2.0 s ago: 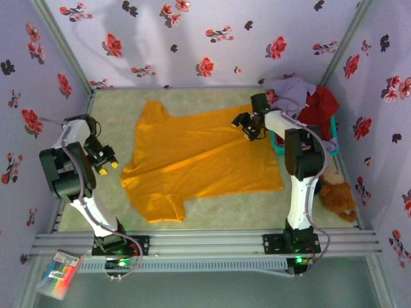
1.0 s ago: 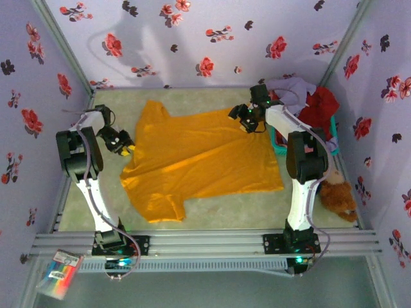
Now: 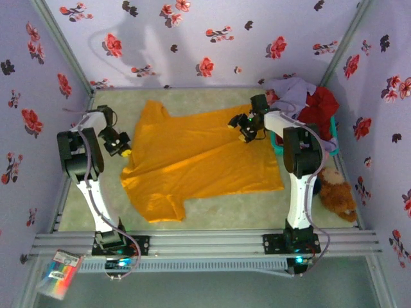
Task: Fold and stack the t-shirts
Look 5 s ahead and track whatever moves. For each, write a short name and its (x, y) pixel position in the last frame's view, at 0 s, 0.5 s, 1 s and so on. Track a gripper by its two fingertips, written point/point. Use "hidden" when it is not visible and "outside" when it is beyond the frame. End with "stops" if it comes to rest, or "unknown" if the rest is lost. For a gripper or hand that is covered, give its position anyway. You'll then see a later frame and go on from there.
orange t-shirt: (197, 160) (195, 160) (193, 160) (188, 158) (183, 156) stops
robot's left gripper: (128, 154)/(128, 154) (118, 162)/(118, 161) (116, 146)/(116, 146) (109, 135)/(112, 133) (101, 144)/(111, 137) (106, 179)/(118, 171) (107, 186)/(121, 178) (115, 212)/(127, 203) (120, 208)/(126, 200) (126, 215)/(131, 208) (129, 204)/(129, 203)
robot's right gripper: (230, 127)/(239, 137) (229, 128)/(238, 137) (227, 133)/(237, 143) (233, 134)/(244, 143) (261, 177)/(274, 184) (261, 187)/(270, 193) (262, 192)/(267, 195) (262, 189)/(265, 191) (262, 189)/(265, 191) (262, 188)/(265, 190) (262, 185)/(262, 185)

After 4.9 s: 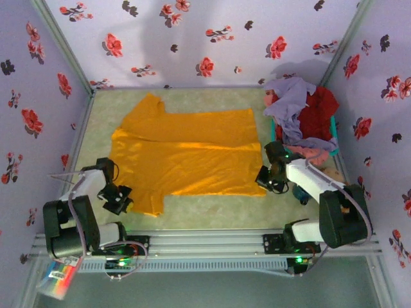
orange t-shirt: (181, 155) (181, 155) (181, 155) (181, 157) (180, 160) (179, 157) (179, 151) (180, 148) stops
robot's left gripper: (130, 209)/(130, 208) (126, 200)/(126, 200) (126, 203)/(127, 202) (123, 204)/(123, 203) (119, 206)/(119, 206) (117, 187)/(117, 187) (126, 162)/(127, 161) (126, 156)/(126, 156) (125, 154)/(125, 153) (118, 152)/(126, 142) (121, 167)/(129, 158)
robot's right gripper: (262, 186)/(263, 186) (262, 187)/(266, 189) (262, 193)/(266, 195) (263, 196)/(263, 197) (262, 203)/(262, 203) (260, 187)/(260, 187) (257, 164)/(257, 164) (258, 157)/(258, 157) (258, 151)/(259, 152) (250, 141)/(261, 144) (201, 159)/(213, 162)

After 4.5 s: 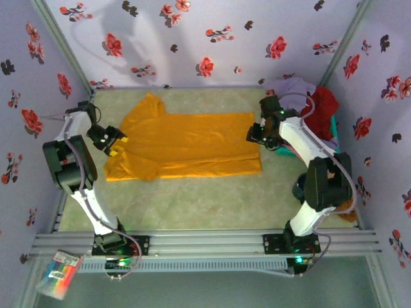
robot's left gripper: (118, 152)/(126, 142) (121, 167)/(129, 158) (125, 166)/(130, 160) (127, 167)/(134, 160) (126, 172)/(133, 165) (133, 169)/(133, 169) (135, 147)/(135, 146) (135, 134)/(139, 129) (136, 141)/(144, 133) (144, 149)/(152, 141) (159, 138)/(166, 129)
robot's right gripper: (250, 140)/(261, 144) (201, 159)/(212, 162) (196, 155)/(207, 159) (201, 154)/(213, 158) (201, 154)/(212, 158) (202, 155)/(213, 159) (204, 157)/(215, 161) (211, 158)/(222, 163) (211, 159)/(223, 163) (213, 162)/(224, 166) (214, 162)/(226, 167)

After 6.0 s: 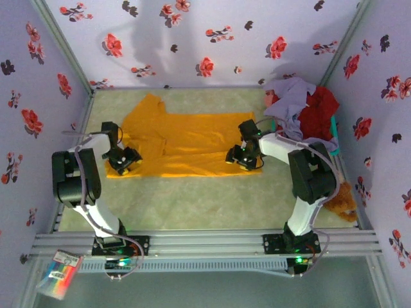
orange t-shirt: (179, 144) (180, 154) (181, 158) (182, 160) (181, 162) (178, 164) stops
robot's left gripper: (129, 171)/(139, 163) (123, 182)/(134, 173) (114, 175)/(126, 165) (121, 152)/(131, 144) (123, 154)/(133, 144) (114, 159)/(123, 149) (109, 155)/(119, 145) (136, 114)/(147, 109) (138, 108)/(147, 107) (139, 114)/(150, 113) (141, 120)/(147, 120)
robot's right gripper: (229, 162)/(240, 167) (233, 172)/(244, 177) (239, 176)/(252, 181) (229, 154)/(242, 159) (224, 152)/(236, 157) (220, 155)/(232, 161) (218, 149)/(230, 155) (225, 140)/(238, 145) (231, 140)/(243, 145) (235, 138)/(247, 144) (235, 139)/(247, 145)

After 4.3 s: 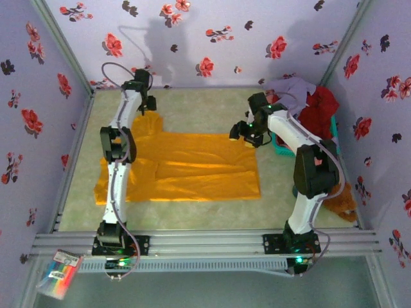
robot's left gripper: (139, 109)/(151, 108) (139, 118)/(148, 117) (145, 120)/(146, 120) (144, 116)/(145, 116) (144, 122)/(145, 122) (143, 122)/(144, 121) (138, 122)/(138, 122) (128, 134)/(129, 134) (123, 143)/(124, 142) (124, 132)/(125, 132) (121, 138)/(122, 137)
robot's right gripper: (233, 139)/(245, 144) (235, 141)/(248, 146) (240, 127)/(253, 132) (246, 130)/(256, 132) (247, 135)/(254, 135) (250, 134)/(253, 134) (253, 135)/(254, 135) (257, 145)/(257, 145) (254, 144)/(255, 144) (251, 130)/(252, 130) (254, 138)/(254, 138)

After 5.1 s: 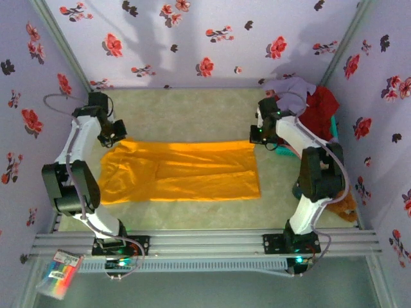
robot's left gripper: (121, 139)/(121, 139) (117, 160)/(117, 159) (115, 179)/(125, 174) (115, 172)/(127, 165) (134, 165)/(145, 160) (140, 167)/(146, 164) (143, 171)/(144, 170) (147, 188)/(156, 184) (142, 175)/(151, 172) (126, 169)/(128, 168) (104, 174)/(107, 173)
robot's right gripper: (255, 141)/(256, 141) (258, 159)/(258, 159) (254, 166)/(263, 167) (254, 158)/(266, 161) (253, 158)/(266, 161) (253, 159)/(265, 161) (252, 159)/(265, 162) (251, 161)/(263, 164) (250, 162)/(262, 165) (243, 164)/(255, 167) (240, 163)/(252, 165)

